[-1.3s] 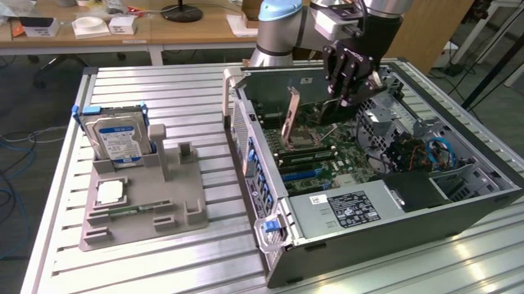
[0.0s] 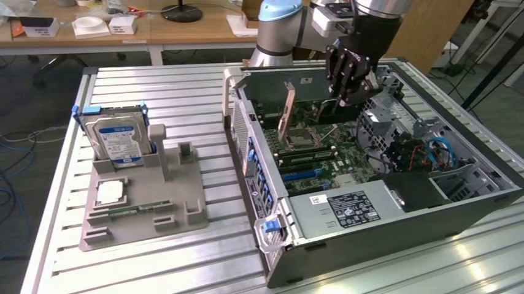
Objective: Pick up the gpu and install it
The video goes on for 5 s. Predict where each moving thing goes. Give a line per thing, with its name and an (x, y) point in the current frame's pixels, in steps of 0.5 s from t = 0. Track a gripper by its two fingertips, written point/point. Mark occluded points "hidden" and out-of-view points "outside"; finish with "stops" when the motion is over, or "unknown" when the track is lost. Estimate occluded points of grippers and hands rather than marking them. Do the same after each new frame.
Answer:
graphics card with metal bracket: (320, 112) (320, 112) (320, 113) (320, 113) (319, 113) (319, 116) (318, 119) (317, 121) (317, 124) (316, 128) (315, 132)
gripper: (331, 107)/(336, 113) (331, 107)/(335, 113) (331, 107)/(335, 113) (331, 107)/(335, 113) (331, 109)/(335, 115) (329, 113)/(333, 118) (327, 116)/(331, 122) (326, 119)/(330, 125) (326, 120)/(330, 126) (325, 125)/(329, 131) (325, 130)/(329, 136)

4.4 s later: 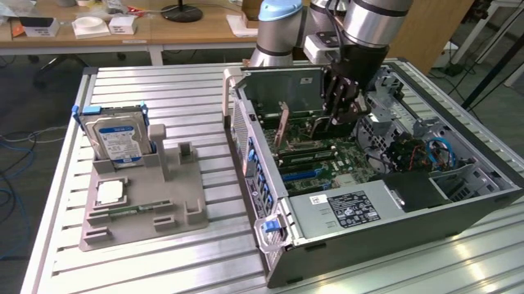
graphics card with metal bracket: (316, 127) (316, 131) (315, 136) (314, 140) (312, 145) (309, 150) (307, 153) (305, 155) stops
gripper: (325, 124)/(329, 130) (325, 129)/(329, 135) (324, 133)/(328, 139) (323, 138)/(326, 144) (322, 143)/(325, 149) (317, 146)/(321, 153) (314, 150)/(317, 156) (313, 152)/(317, 158) stops

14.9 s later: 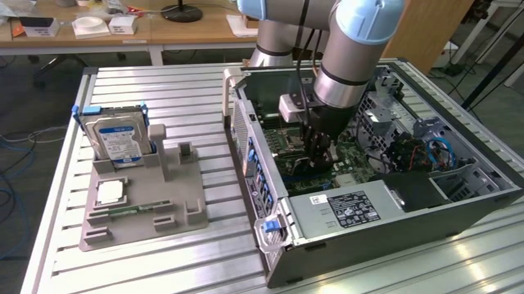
gripper: (306, 164)/(309, 170) (305, 165)/(308, 171) (305, 165)/(308, 171) (305, 165)/(308, 172) (305, 165)/(308, 172) (303, 160)/(311, 176) (304, 156)/(313, 173) (309, 142)/(318, 160) (309, 142)/(318, 159) (310, 146)/(316, 156) (312, 150)/(314, 153)

